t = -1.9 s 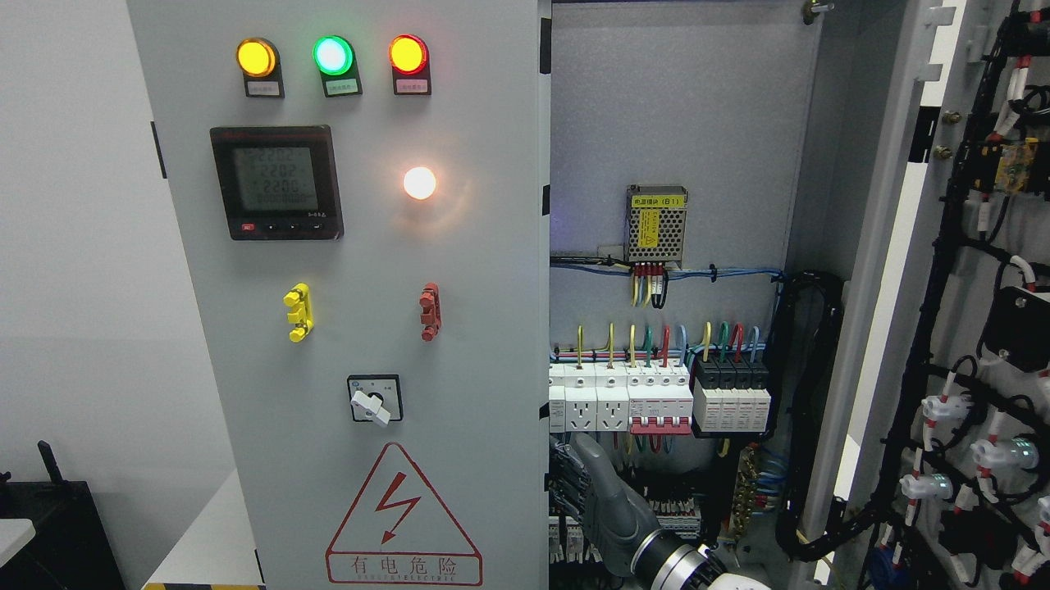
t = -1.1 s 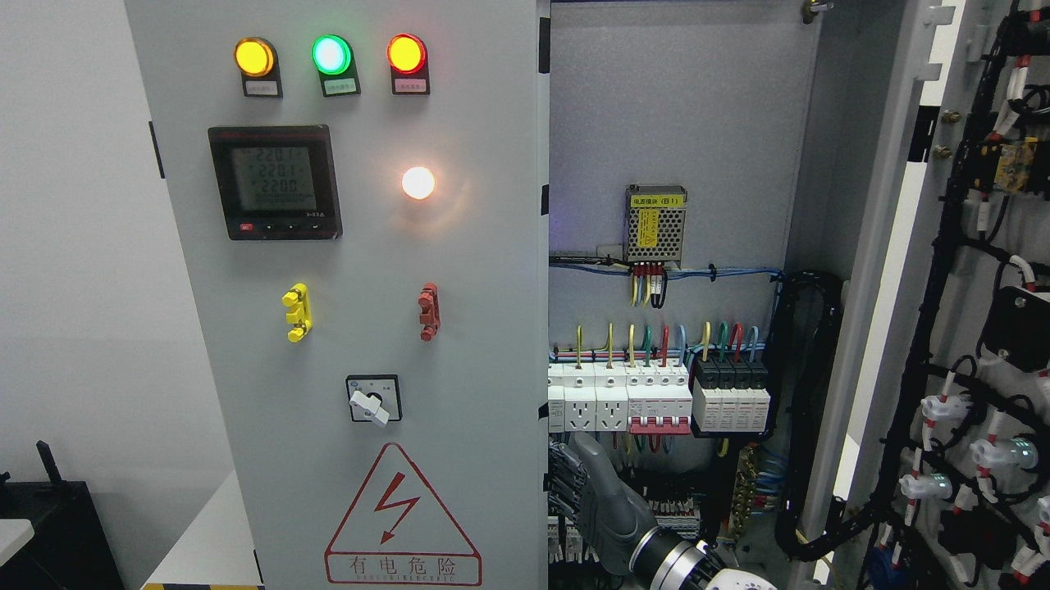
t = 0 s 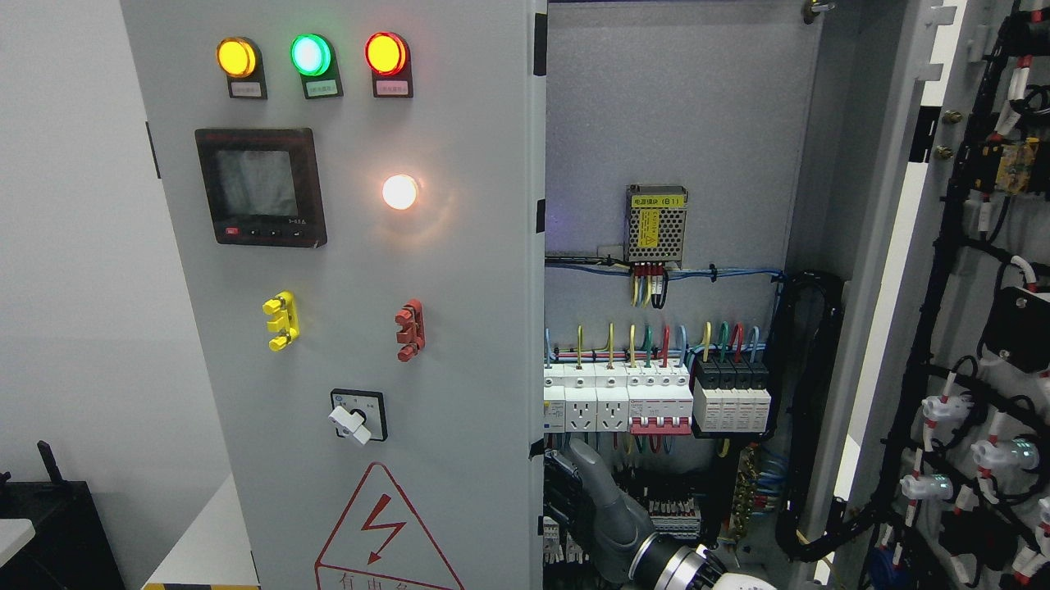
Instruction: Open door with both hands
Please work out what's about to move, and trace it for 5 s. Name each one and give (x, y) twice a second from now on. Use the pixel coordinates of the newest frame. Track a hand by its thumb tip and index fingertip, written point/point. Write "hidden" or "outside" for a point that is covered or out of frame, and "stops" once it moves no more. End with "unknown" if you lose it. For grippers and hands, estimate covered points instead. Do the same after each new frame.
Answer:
grey cabinet door with indicator lamps, meter and warning sign: (359, 287) (359, 287) (355, 287) (352, 288) (348, 288) (341, 288) (330, 288) (315, 288) (301, 288) (279, 288) (252, 288)
right robot hand: (574, 444)/(518, 456) (566, 457)/(512, 472) (554, 465)/(502, 483) (542, 473)/(492, 494) (530, 480)/(482, 505) (521, 495)/(471, 521) (507, 516)/(454, 540) (490, 541)/(433, 560) (473, 565)/(412, 580) outside outside

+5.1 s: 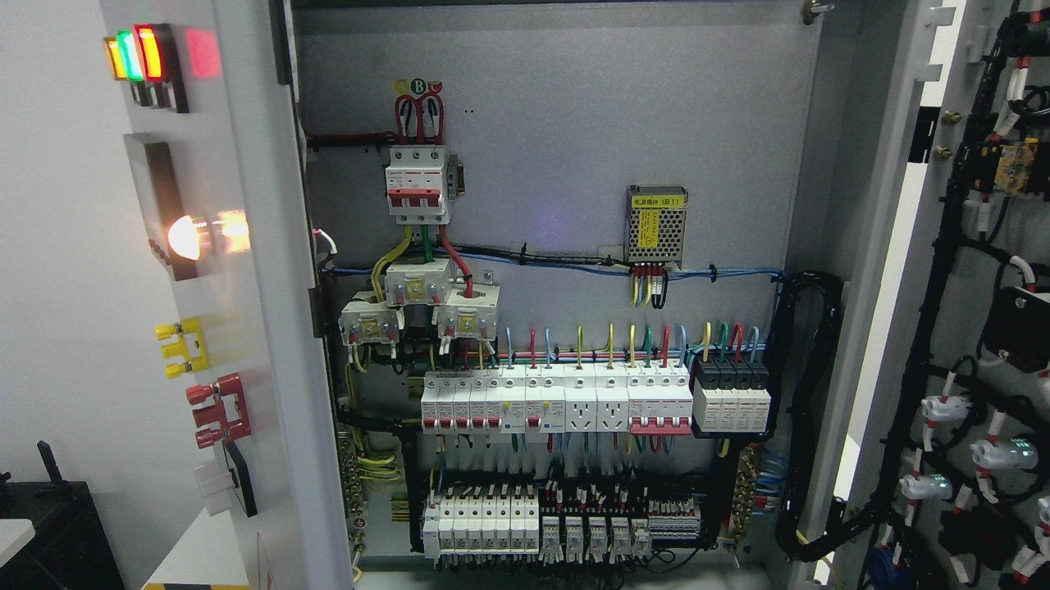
grey cabinet door with indicator lamps, meter and warning sign: (246, 288) (193, 288) (138, 288) (121, 296) (115, 302) stops

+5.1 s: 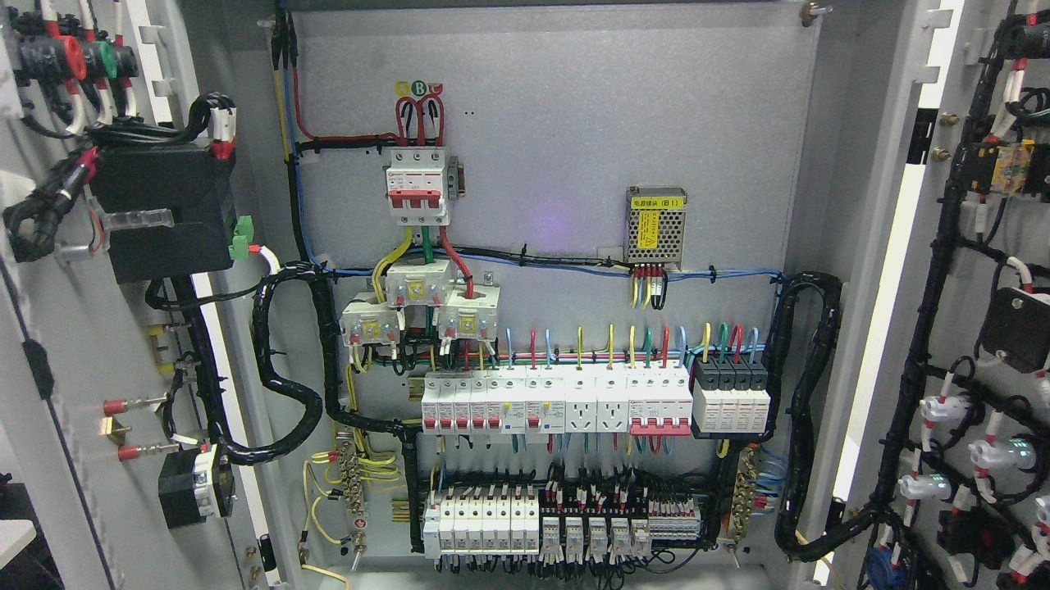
grey cabinet door with indicator lamps, meter and warning sign: (115, 302) (115, 302) (115, 302) (115, 302) (115, 302) (111, 307) (108, 313) (104, 319) stops

